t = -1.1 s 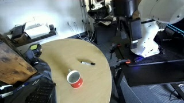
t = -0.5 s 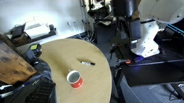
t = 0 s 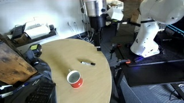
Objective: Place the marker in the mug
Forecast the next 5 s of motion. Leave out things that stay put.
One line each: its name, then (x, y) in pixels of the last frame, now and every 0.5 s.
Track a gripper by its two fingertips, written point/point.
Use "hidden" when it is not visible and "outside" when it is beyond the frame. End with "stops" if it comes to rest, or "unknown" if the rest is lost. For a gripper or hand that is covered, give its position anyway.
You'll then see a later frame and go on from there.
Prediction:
white marker with black cap: (88, 63) (88, 63) (88, 63) (88, 64) (87, 65) (87, 62) (87, 58) (89, 59) (85, 60) (80, 62) (74, 64)
gripper: (100, 42)/(99, 50) (97, 52)/(93, 61) (90, 57)/(87, 64) (86, 60)/(83, 66) (84, 64)/(83, 65) (81, 62)/(81, 64) (82, 59)/(82, 60) (84, 61)/(85, 62) (81, 61)/(82, 62) (74, 61)/(77, 62) (71, 65)/(73, 64)

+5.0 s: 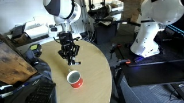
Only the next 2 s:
white marker with black cap: (74, 64) (71, 70) (70, 74) (70, 78) (73, 81)
gripper: (71, 65)/(73, 64) (67, 71)/(70, 70) (65, 74)/(68, 73) (64, 76)/(66, 75) (65, 78)/(74, 74)

